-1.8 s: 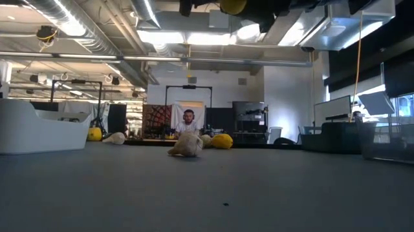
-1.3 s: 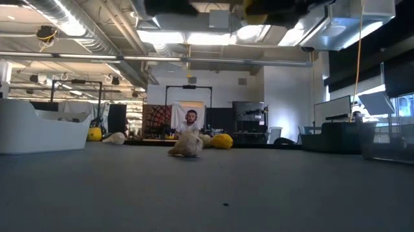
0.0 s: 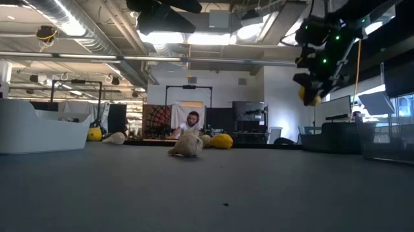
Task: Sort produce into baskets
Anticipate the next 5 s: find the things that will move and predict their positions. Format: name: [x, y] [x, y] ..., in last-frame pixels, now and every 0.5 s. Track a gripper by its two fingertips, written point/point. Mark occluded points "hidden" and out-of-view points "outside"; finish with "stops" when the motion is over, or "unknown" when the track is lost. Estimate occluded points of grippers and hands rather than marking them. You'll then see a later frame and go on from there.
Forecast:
yellow lemon: [309, 95] [318, 115] [321, 128] hidden hidden hidden hidden hidden hidden hidden hidden
robot's right gripper: [305, 106]/[312, 104] [315, 126]/[323, 125] [322, 138]/[330, 136] [323, 139]/[334, 135] [321, 130]/[331, 127] [313, 110]/[323, 110] [318, 98]/[324, 101] [344, 85]/[341, 93] outside outside outside

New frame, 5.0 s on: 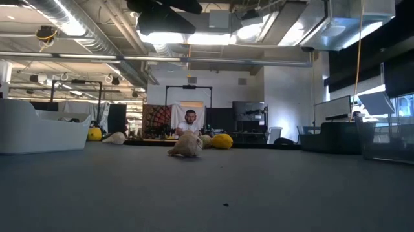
yellow lemon: hidden hidden hidden hidden hidden hidden hidden [398, 91] [366, 86] [348, 83] [338, 89]
robot's right gripper: outside outside outside outside outside outside outside [405, 92]/[390, 91] [359, 85]/[353, 80] [345, 82]/[344, 78] [327, 87]/[331, 83]

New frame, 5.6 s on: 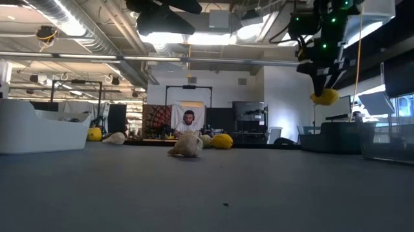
yellow lemon: [325, 97] [323, 102] [324, 118] [326, 131] [327, 135] hidden hidden hidden hidden hidden hidden
robot's right gripper: [317, 96]/[324, 94] [315, 99]/[322, 97] [315, 119]/[322, 117] [322, 130]/[328, 127] [323, 131]/[332, 125] [314, 121]/[324, 116] [274, 109]/[285, 108] [247, 108]/[258, 111] [229, 123]/[240, 126] [224, 124]/[234, 127] [221, 128]/[232, 132]

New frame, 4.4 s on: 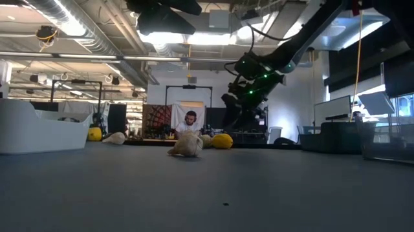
yellow lemon: [222, 141] [222, 141] [222, 141] [223, 141] [223, 140] [223, 140] [223, 140] [222, 140] [224, 137] [241, 118] [274, 101]
robot's right gripper: [223, 125]/[234, 128] [223, 125]/[234, 129] [220, 141]/[231, 144] [229, 146]/[234, 147] [232, 146]/[232, 146] [226, 133]/[234, 133] [217, 131]/[227, 131] [221, 141]/[227, 141] [225, 139]/[230, 139] [238, 117]/[243, 117] [270, 99]/[275, 99]

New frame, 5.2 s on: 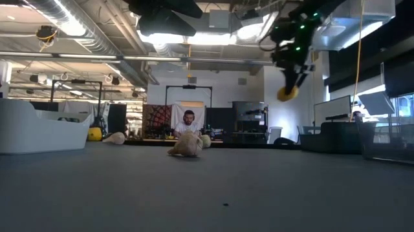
yellow lemon: [287, 93] [320, 113] [323, 127] [325, 133] hidden hidden hidden hidden hidden hidden hidden
robot's right gripper: [289, 93]/[293, 93] [318, 114]/[325, 113] [322, 130]/[330, 127] [322, 134]/[332, 130] [322, 117]/[335, 117] [326, 128]/[339, 128] [327, 132]/[340, 131] [333, 145]/[347, 143] [335, 146]/[346, 144] [336, 141]/[342, 140] [323, 113]/[329, 114]

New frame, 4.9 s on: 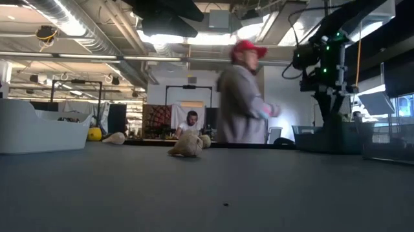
green lime: [332, 121] [340, 96] [349, 79] [369, 79] [388, 99] [391, 128] [389, 146] stops
robot's left gripper: [197, 34]/[203, 20] [198, 33]/[203, 19] [198, 33]/[203, 19] [197, 34]/[202, 20] [197, 34]/[203, 19] [197, 34]/[203, 19] [197, 34]/[203, 19] [197, 34]/[203, 20] [197, 33]/[202, 18] [179, 63]/[178, 57] [174, 99]/[172, 100]
robot's right gripper: [325, 119]/[330, 119] [330, 94]/[336, 96] [337, 75]/[343, 79] [359, 76]/[363, 81] [384, 97]/[388, 101] [383, 127]/[387, 129] [378, 139]/[385, 141] [383, 115]/[389, 121] [306, 41]/[306, 57] [267, 64]/[269, 76] [240, 74]/[243, 87]

